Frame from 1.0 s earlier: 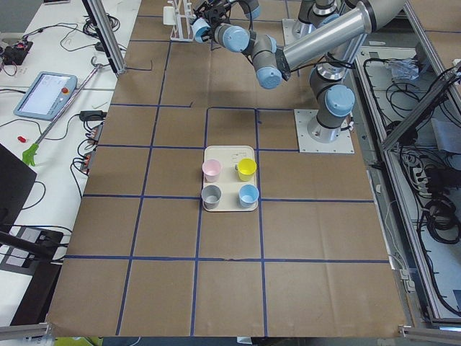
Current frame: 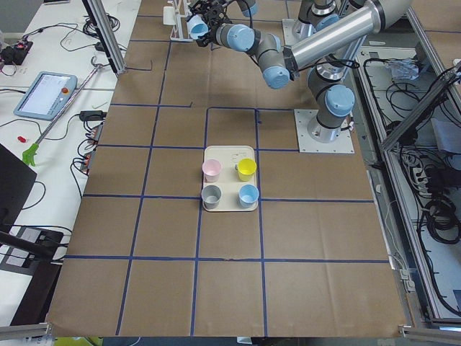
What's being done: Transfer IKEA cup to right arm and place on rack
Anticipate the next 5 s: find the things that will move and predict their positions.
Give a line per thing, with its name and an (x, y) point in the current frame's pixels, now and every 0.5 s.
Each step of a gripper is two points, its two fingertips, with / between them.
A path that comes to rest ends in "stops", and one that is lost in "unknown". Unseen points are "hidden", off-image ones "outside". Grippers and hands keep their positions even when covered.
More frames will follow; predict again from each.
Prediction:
light blue cup: (197, 27) hidden hidden hidden hidden hidden hidden (173, 1) stops
robot's left gripper: (201, 39)/(217, 28) (213, 57)/(227, 43) (211, 68)/(222, 52) (193, 74)/(201, 57) (189, 68)/(194, 53) (206, 59)/(208, 45) (210, 60)/(212, 46) stops
robot's right gripper: (187, 22)/(194, 32) (176, 4)/(182, 13) outside outside outside outside outside outside outside outside outside

